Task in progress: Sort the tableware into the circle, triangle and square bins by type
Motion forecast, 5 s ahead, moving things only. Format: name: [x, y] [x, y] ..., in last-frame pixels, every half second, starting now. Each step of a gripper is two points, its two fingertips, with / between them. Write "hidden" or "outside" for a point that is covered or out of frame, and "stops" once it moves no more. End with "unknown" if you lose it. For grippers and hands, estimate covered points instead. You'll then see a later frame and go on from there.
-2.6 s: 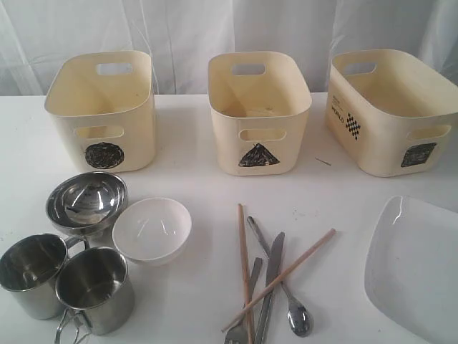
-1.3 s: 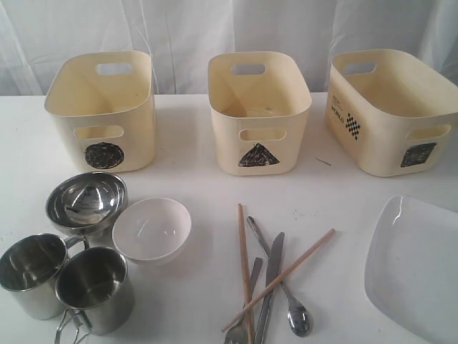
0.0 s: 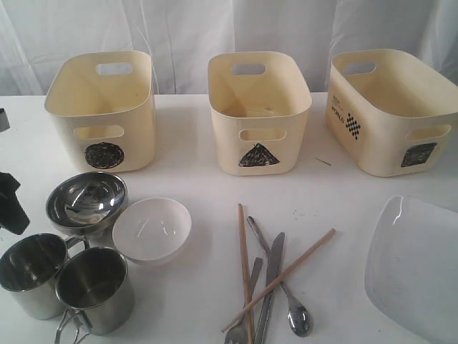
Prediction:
steel mug: [37, 275] [36, 270] [31, 245] [12, 166] hidden [88, 61] [117, 112] [129, 100] [133, 101] stops
robot's left gripper: outside/[29, 226] [35, 248]/[56, 249] [27, 280]/[32, 281] [4, 110]/[11, 113] outside [71, 43]/[81, 41] [99, 51]/[118, 47] [116, 90]/[118, 90] [84, 151]/[86, 151] [62, 197]/[64, 196] [48, 197]/[50, 197]

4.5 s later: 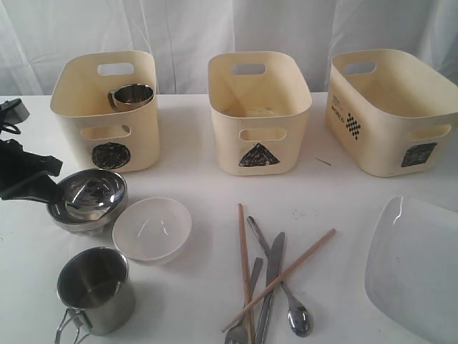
steel bowl: [87, 201] [87, 201] [87, 201] [87, 198] [76, 172] [27, 54] [41, 28] [99, 83] [101, 118] stops
white bowl: [152, 231] [152, 231] [152, 231] [152, 231] [152, 231] [152, 231] [152, 231] [152, 231] [152, 231] [152, 231] [139, 166]
robot's left gripper: [62, 197]/[64, 196] [48, 197]/[50, 197] [25, 202]/[71, 197] [29, 196]/[80, 181] [66, 209]/[75, 205] outside/[8, 60] outside [69, 63]/[89, 68] [35, 56]/[66, 51] [107, 186]/[135, 185] [122, 224]/[147, 226]

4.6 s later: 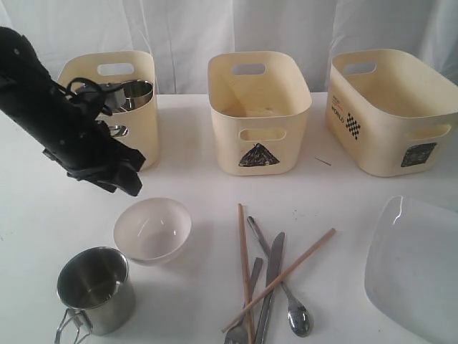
white bowl: [152, 231] [136, 150] [121, 69] [111, 18] [115, 83] [104, 116] [104, 116] [104, 116] [104, 116] [104, 116] hidden
steel mug: [95, 292] [95, 292] [95, 292] [95, 292] [95, 292] [95, 292] [96, 294] [100, 305] [103, 311] [101, 268] [97, 161]
robot's left gripper: [118, 188]/[145, 189] [123, 225]/[147, 228] [136, 163]/[140, 164] outside [96, 62]/[110, 67] [72, 83]/[105, 89] [64, 222]/[96, 226] [91, 253]/[114, 263] [94, 262]/[109, 278] [100, 263]/[120, 277] [109, 224]/[114, 228]

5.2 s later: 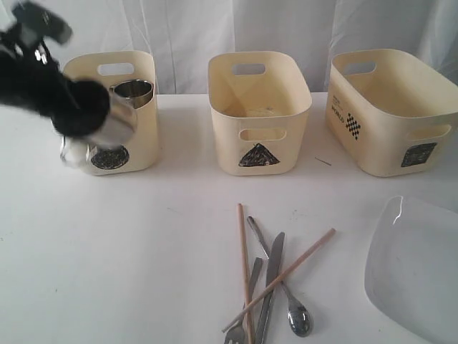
steel mug: [96, 118] [70, 24] [90, 44] [100, 91] [102, 112] [106, 115] stops
robot's left gripper: [95, 103]/[102, 107] outside [94, 53]/[105, 55] [93, 48]/[129, 51] [85, 95]/[87, 95] outside outside outside outside outside outside

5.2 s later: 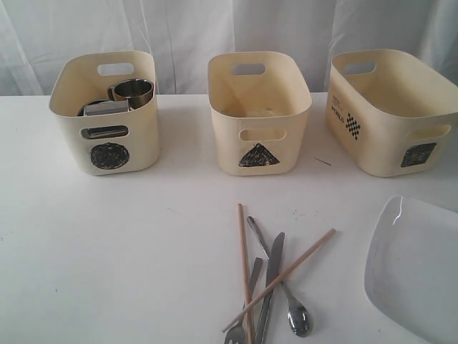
wooden chopstick: [279, 280] [279, 280] [279, 280] [279, 280] [279, 280] [279, 280] [279, 280] [279, 280] [279, 280] [280, 276] [283, 255]
robot's right gripper: outside outside outside outside [310, 64]/[310, 64] [309, 233]/[309, 233] [321, 279]/[315, 261] [312, 273]/[306, 252] [308, 269]/[301, 243] [302, 284]/[293, 253] [300, 266]/[298, 261]

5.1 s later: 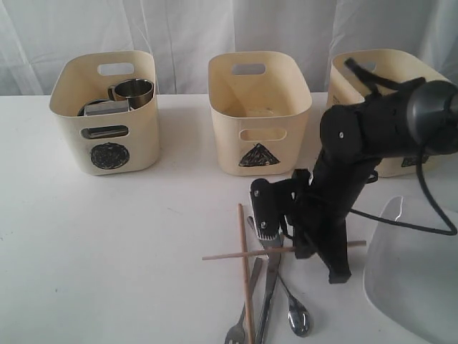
wooden chopstick: [284, 251] [279, 131] [272, 40] [256, 67] [240, 95] [250, 104] [249, 108] stops
robot's right gripper: [300, 257]/[298, 252] [253, 44]/[256, 37] outside [273, 17]/[278, 16] [245, 32]/[265, 26] [208, 40]/[227, 33] [200, 148]/[200, 148] [196, 198]/[196, 198] [247, 282]/[248, 282] [235, 284]/[240, 281] [234, 304]/[268, 283]

